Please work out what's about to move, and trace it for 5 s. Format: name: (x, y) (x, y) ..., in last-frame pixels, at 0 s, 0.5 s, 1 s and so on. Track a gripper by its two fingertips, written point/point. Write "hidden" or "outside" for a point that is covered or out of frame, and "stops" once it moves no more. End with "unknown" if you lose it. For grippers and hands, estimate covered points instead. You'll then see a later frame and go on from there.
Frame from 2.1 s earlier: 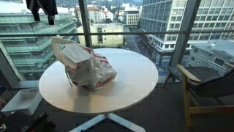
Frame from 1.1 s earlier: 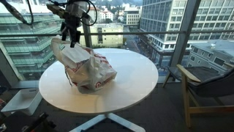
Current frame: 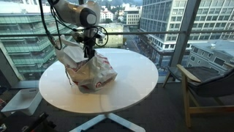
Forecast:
purple patterned cloth: (85, 72) (86, 73) (86, 73) (85, 73) (84, 71) (81, 63) (77, 49) (73, 32) (85, 21) (109, 20) (124, 25)
gripper: (90, 64)/(86, 58) (94, 70)/(89, 66) (94, 71)/(88, 68) (93, 70)/(90, 69) (88, 68)/(88, 68) (79, 53)/(79, 53) (74, 25)/(74, 25) outside outside outside outside

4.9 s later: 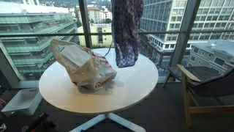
purple patterned cloth: (127, 23) (118, 31) (116, 56) (118, 82) (118, 87) stops
gripper: outside outside outside outside outside (81, 22)/(79, 21) (87, 45)/(82, 41) (83, 60)/(78, 54) (83, 60)/(78, 55) (79, 59)/(75, 54) (68, 58)/(67, 53)

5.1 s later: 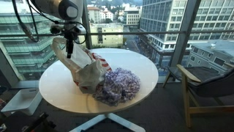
white and red plastic bag: (84, 67) (85, 68) (85, 68) (87, 70) (86, 69) (84, 68) (82, 67) (80, 69) (79, 70) stops
black bowl: (91, 72) (91, 72) (91, 72) (92, 73) (91, 73) (85, 70) (76, 66) (72, 63) (61, 52) (56, 39) (82, 32)
gripper: (69, 58)/(68, 53) (80, 65)/(80, 59) (89, 71)/(88, 64) (97, 74)/(94, 68) (94, 74)/(94, 72) (89, 72)/(89, 72) (79, 65)/(79, 64) (75, 60)/(75, 59) (60, 52)/(60, 52) (60, 38)/(60, 37) (85, 30)/(86, 30)

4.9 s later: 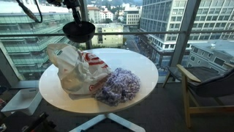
black bowl: (79, 32) (97, 37) (109, 46) (118, 55) (120, 64) (118, 68) stops
gripper: (83, 30)/(83, 30) (100, 35)/(100, 34) (110, 44)/(110, 44) (119, 53)/(119, 53) (122, 62)/(122, 62) (120, 60)/(119, 58) (106, 48)/(106, 47) (89, 37)/(91, 36) (70, 29)/(74, 32) (55, 26)/(61, 30) (54, 28)/(60, 32)

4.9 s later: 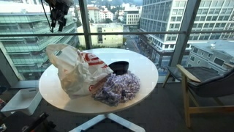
gripper: (54, 28)/(61, 32) (52, 26)/(59, 30) (57, 25)/(64, 27) (66, 43)/(73, 44) (68, 62)/(75, 62) (74, 71)/(79, 66) (75, 71)/(78, 67) (81, 69)/(80, 66) (85, 71)/(81, 69) (85, 73)/(81, 70) (91, 72)/(84, 72)

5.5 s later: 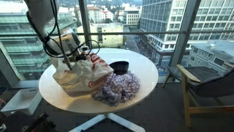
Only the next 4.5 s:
small black rectangular block: hidden hidden hidden (64, 55) (88, 49) (109, 49) (120, 56) (128, 55) (135, 59) (138, 64)
gripper: (92, 73)/(84, 73) (91, 74)/(86, 74) (81, 74)/(80, 74) (62, 61)/(62, 62) (83, 46)/(83, 47) (110, 58)/(110, 58) (120, 63)/(121, 62) (128, 61)/(129, 60) (135, 67)/(136, 66) (137, 70)/(141, 68)

